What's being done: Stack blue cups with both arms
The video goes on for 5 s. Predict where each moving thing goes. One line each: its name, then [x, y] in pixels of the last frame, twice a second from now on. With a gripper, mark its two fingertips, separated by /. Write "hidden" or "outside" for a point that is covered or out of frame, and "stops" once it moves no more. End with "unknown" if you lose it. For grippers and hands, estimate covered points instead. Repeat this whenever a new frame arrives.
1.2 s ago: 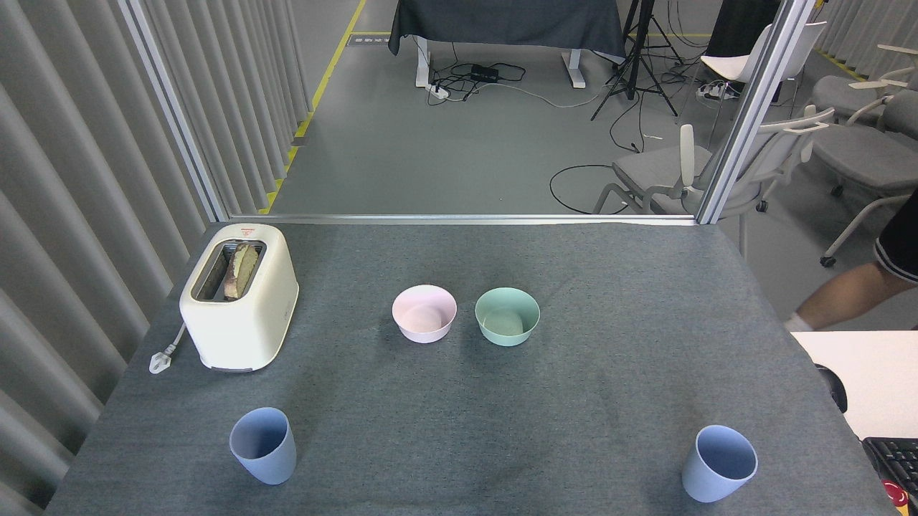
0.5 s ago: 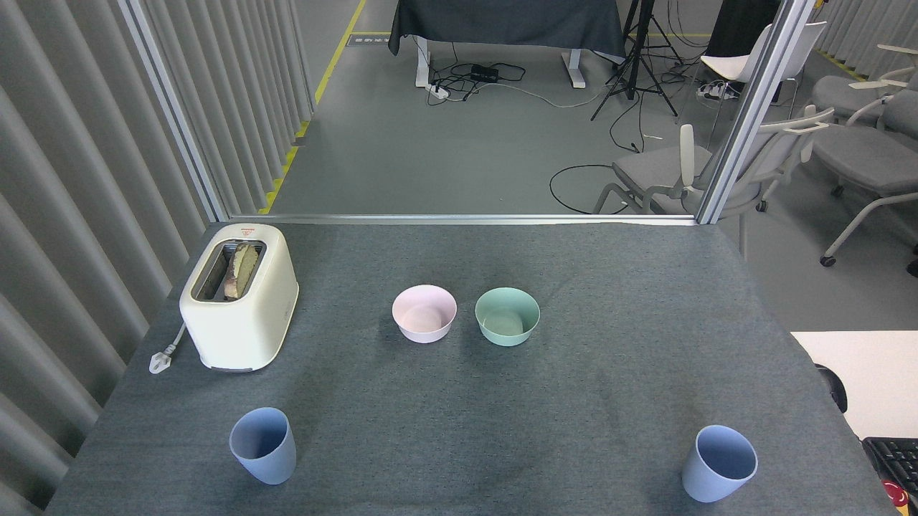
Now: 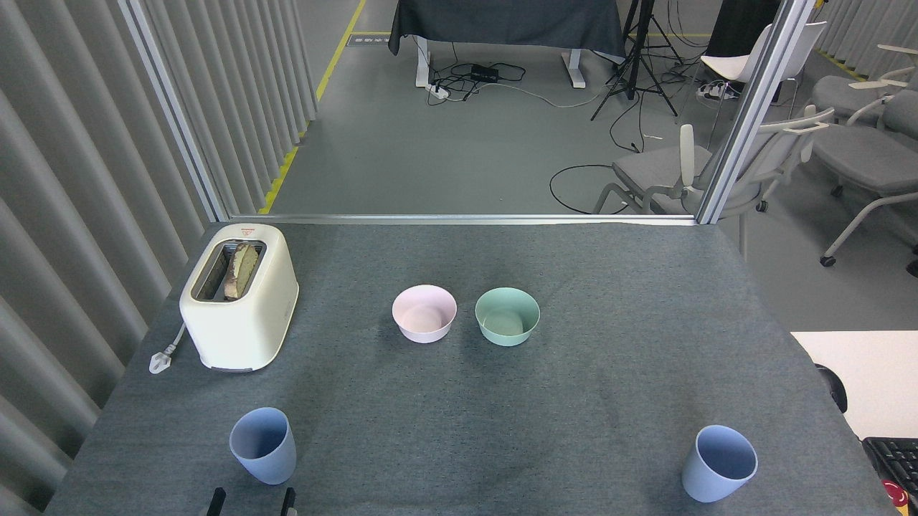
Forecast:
blue cup: [262, 444] [262, 444] [264, 440] [324, 424] [421, 441] [445, 457] stops
robot's left gripper: [218, 487]/[283, 485] [225, 459]/[288, 457] [239, 426]/[282, 425] [297, 390]/[331, 396] [437, 417]/[468, 436] [425, 428]/[476, 460] [413, 458]/[467, 488] outside outside stops
robot's right gripper: outside outside outside outside outside outside outside outside outside [754, 496]/[688, 488] [754, 476]/[688, 468]

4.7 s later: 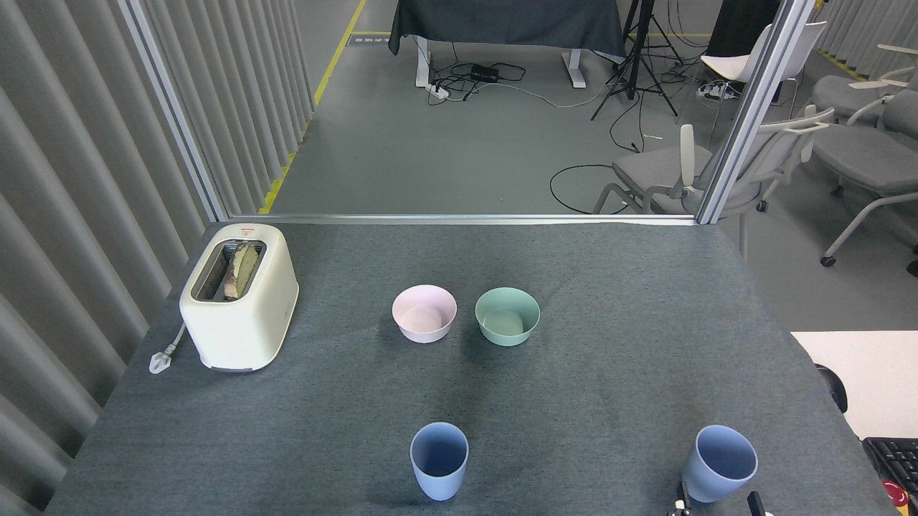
blue cup: [719, 463] [719, 463] [718, 456] [698, 421] [467, 353] [431, 393] [435, 408] [438, 420] [440, 434] [443, 440] [442, 442]
robot's right gripper: [755, 490]/[688, 482] [754, 468]/[689, 460] [749, 445]/[698, 440] [723, 394]/[679, 391] [464, 327]/[419, 342] [452, 365]/[405, 383] [456, 379]/[408, 397] [457, 393]/[410, 411] [460, 410]/[412, 429] [478, 413]/[417, 436] [488, 360]/[421, 378]

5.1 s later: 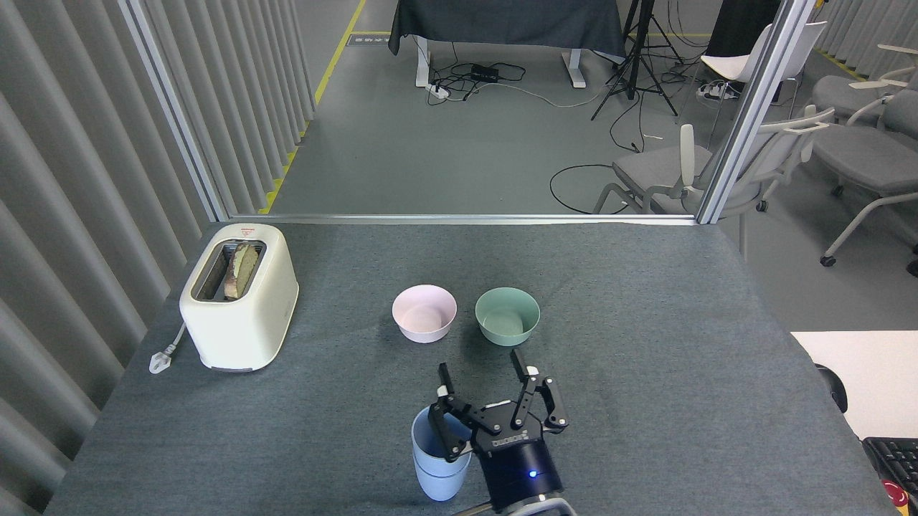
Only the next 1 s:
robot's right gripper: [522, 348]/[455, 361] [679, 486]/[612, 490] outside

